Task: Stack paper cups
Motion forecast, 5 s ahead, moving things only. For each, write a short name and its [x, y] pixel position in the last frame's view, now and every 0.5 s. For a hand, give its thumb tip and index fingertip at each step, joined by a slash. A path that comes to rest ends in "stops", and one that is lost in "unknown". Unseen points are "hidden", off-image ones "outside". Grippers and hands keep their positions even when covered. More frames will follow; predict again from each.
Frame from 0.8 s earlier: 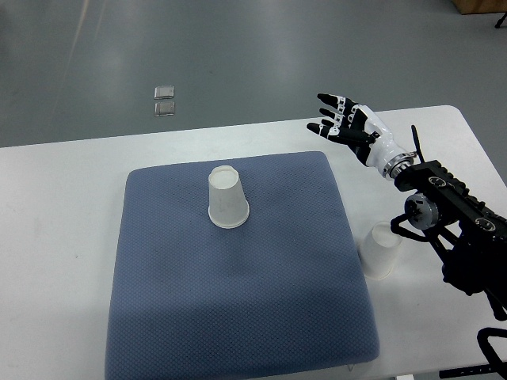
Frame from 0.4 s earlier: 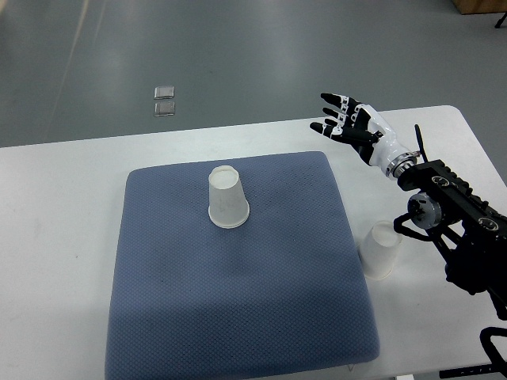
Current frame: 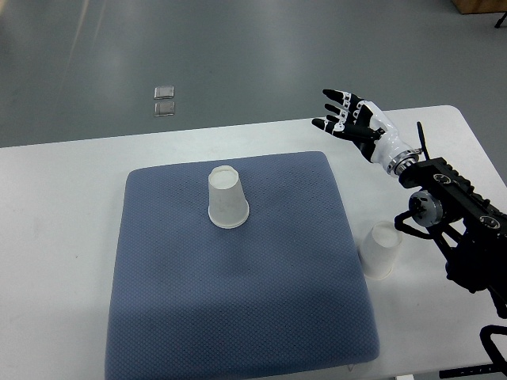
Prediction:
white paper cup: [379, 250] [379, 250] [379, 250] [379, 250] [379, 250] [379, 250] [379, 250] [379, 250] [379, 250] [374, 236] [364, 203]
robot hand: [334, 131]/[323, 91] [331, 134]/[320, 94] [333, 133]/[322, 93] [371, 145]/[356, 97] [405, 170]/[383, 118] [411, 224]/[374, 185] [407, 248]/[367, 215] [403, 253]/[364, 223] [398, 253]/[362, 226] [391, 239]/[357, 215] [381, 204]/[349, 182]

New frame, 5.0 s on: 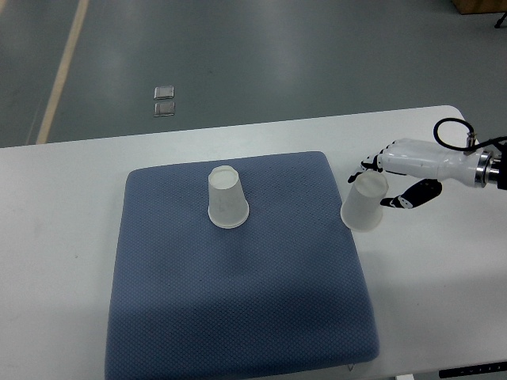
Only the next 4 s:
white paper cup: [364, 202] [305, 126] [272, 139] [239, 153] [221, 157] [217, 161] [221, 172] [226, 187] [227, 192]
robot hand: [381, 203]/[349, 181] [324, 125]/[287, 99] [288, 137]/[251, 114] [252, 149]/[215, 128] [232, 154]/[197, 133] [227, 157]/[193, 137] [233, 165]/[196, 143] [240, 170]/[201, 142] [268, 135]/[247, 97]

